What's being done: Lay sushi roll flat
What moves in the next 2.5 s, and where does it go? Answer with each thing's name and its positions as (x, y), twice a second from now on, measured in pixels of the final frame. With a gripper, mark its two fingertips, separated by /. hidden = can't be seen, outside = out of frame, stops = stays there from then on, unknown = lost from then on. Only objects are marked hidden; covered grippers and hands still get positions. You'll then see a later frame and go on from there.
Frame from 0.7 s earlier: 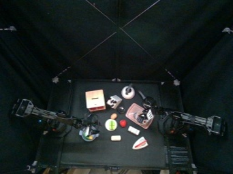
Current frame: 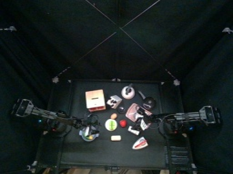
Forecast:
right gripper: (133, 129)/(131, 127) (138, 132)/(137, 130) (140, 123)/(138, 120) (141, 122)/(138, 120) (140, 122)/(137, 119) (139, 122)/(137, 119)

